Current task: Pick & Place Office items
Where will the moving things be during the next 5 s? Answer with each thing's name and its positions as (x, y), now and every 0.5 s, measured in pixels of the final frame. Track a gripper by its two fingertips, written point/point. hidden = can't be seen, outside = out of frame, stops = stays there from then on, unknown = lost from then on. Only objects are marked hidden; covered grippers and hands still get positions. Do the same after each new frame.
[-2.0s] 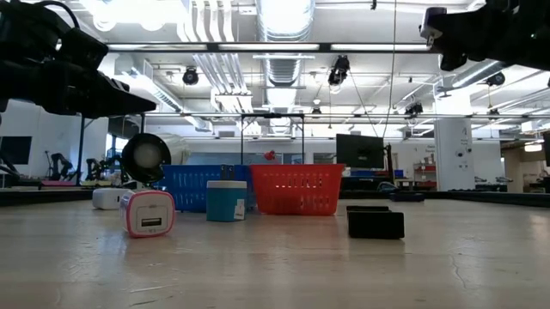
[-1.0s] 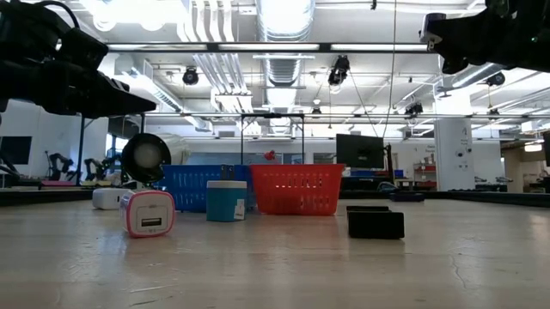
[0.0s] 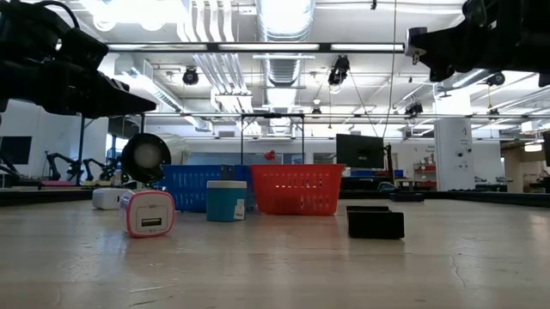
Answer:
grey and white charger plug: (416, 43) (396, 56) (369, 65) (333, 82) (299, 125) (287, 160) (287, 169) hidden hidden hidden hidden
robot's right gripper: (410, 42)/(404, 48) (391, 55)/(387, 61) (365, 63)/(360, 69) (329, 85)/(326, 89) (297, 138)/(294, 139) (288, 175)/(282, 174) (291, 178)/(285, 177) (293, 178)/(284, 177) (297, 133)/(289, 136) (339, 32)/(332, 39) outside/(407, 3)

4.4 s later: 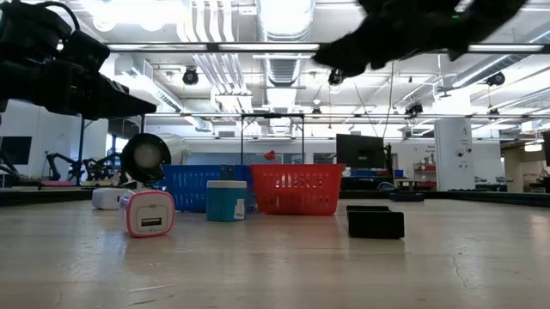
robot's left gripper: (154, 109)/(154, 109) (155, 105)/(155, 105) (155, 104)/(155, 104) (155, 103)/(155, 103) (155, 103)/(155, 103) (155, 103)/(155, 102) (157, 91)/(157, 91) stops
robot's right gripper: (321, 51)/(314, 58) outside/(401, 0) outside (433, 3)/(433, 3) (433, 3)/(433, 3) (419, 28)/(419, 28) (415, 43)/(415, 43) (413, 44)/(413, 44) (404, 47)/(404, 47) stops

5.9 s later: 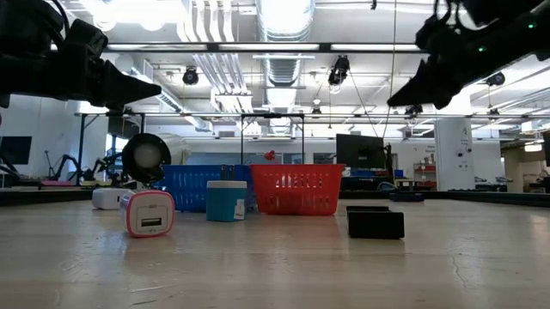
flat dark blue block: (407, 197) (407, 197) (407, 197) (407, 197) (407, 197) (407, 197) (396, 195) (369, 121) (358, 60) (362, 55) (338, 77)
robot's right gripper: (390, 105)/(390, 105) (396, 148)/(396, 148) (411, 155)/(411, 155) (404, 174)/(399, 173) (412, 190)/(405, 189) (421, 204)/(413, 200) (408, 202)/(406, 202) (357, 129)/(355, 134) (361, 47)/(355, 55) (364, 63)/(358, 70) (339, 84)/(334, 90)

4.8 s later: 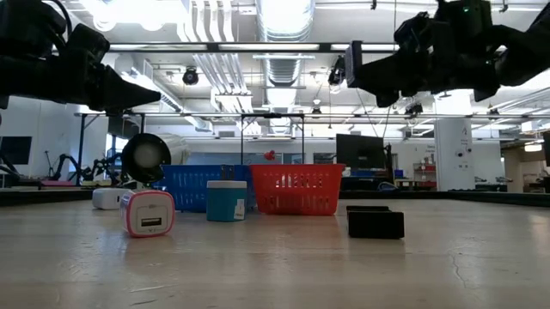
flat dark blue block: (353, 64) (315, 95) (291, 89) (286, 46) (290, 20) (287, 28) (290, 34) (292, 29) (293, 24) (303, 4) (308, 4)
robot's left gripper: (159, 97)/(159, 97) (159, 97)/(159, 97) (160, 90)/(160, 90) (163, 88)/(163, 88) (165, 106)/(165, 106) (165, 111)/(165, 111) (163, 116)/(163, 116) (165, 104)/(165, 104) (168, 112)/(168, 112) (162, 147)/(162, 147) (166, 143)/(166, 143)
robot's right gripper: (353, 73)/(348, 79) (316, 104)/(312, 110) (289, 113)/(284, 120) (289, 45)/(282, 52) (289, 27)/(282, 33) (288, 35)/(282, 42) (293, 41)/(286, 51) (297, 38)/(289, 49) (298, 32)/(289, 41) (306, 17)/(299, 23) (302, 20)/(297, 23)

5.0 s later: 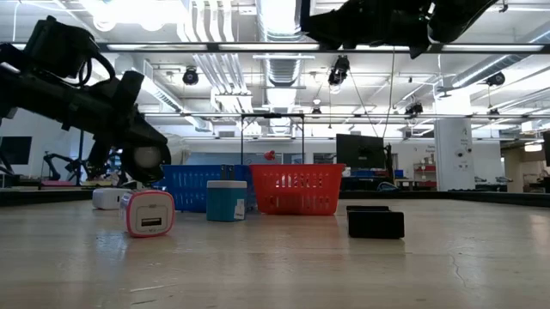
flat dark blue block: (308, 4) (300, 4) (305, 38) (303, 45) (321, 70) (293, 85) (264, 100) (230, 140) (214, 168) hidden hidden
red plastic basket: (297, 189) (297, 189) (297, 189) (297, 189) (297, 189) (297, 189) (297, 189) (297, 189) (306, 189) (315, 189) (320, 189)
blue plastic basket: (210, 188) (210, 188) (210, 188) (210, 188) (210, 188) (210, 188) (210, 188) (210, 188) (214, 188) (219, 188) (223, 188)
robot's left gripper: (166, 143)/(166, 143) (169, 138)/(169, 138) (179, 110)/(179, 110) (186, 63)/(186, 63) (189, 54)/(189, 54) (189, 52)/(189, 52) (189, 54)/(189, 54) (189, 55)/(189, 55) stops
robot's right gripper: (302, 20)/(297, 23) (305, 8)/(293, 15) (311, 42)/(300, 51) (310, 52)/(300, 62) (325, 81)/(320, 88) (323, 94)/(321, 101) (282, 104)/(281, 112) (229, 152)/(231, 157) (223, 186)/(226, 186) (227, 180)/(231, 181) (246, 51)/(245, 58)

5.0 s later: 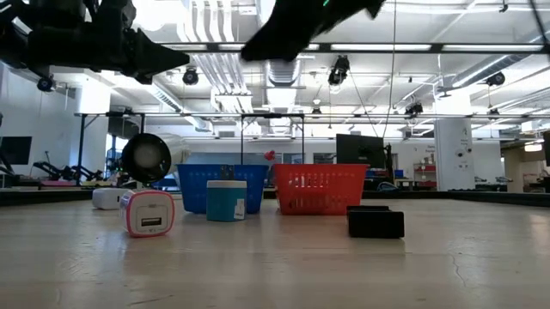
robot's left gripper: (189, 59)/(189, 58) (188, 60)/(188, 60) (179, 52)/(179, 52) (162, 48)/(162, 47) (148, 54)/(148, 54) (148, 60)/(148, 60) (148, 57)/(148, 57) (148, 52)/(148, 52) (147, 51)/(147, 51) (147, 43)/(147, 42) (177, 73)/(177, 73)
robot's right gripper: (246, 51)/(245, 58) (353, 17)/(353, 17) (401, 17)/(401, 17) (403, 27)/(402, 28) (404, 38)/(404, 38) (421, 32)/(421, 32) (430, 36)/(430, 36) (428, 45)/(428, 45) (429, 40)/(429, 41) (426, 45)/(426, 45) (423, 53)/(423, 53)

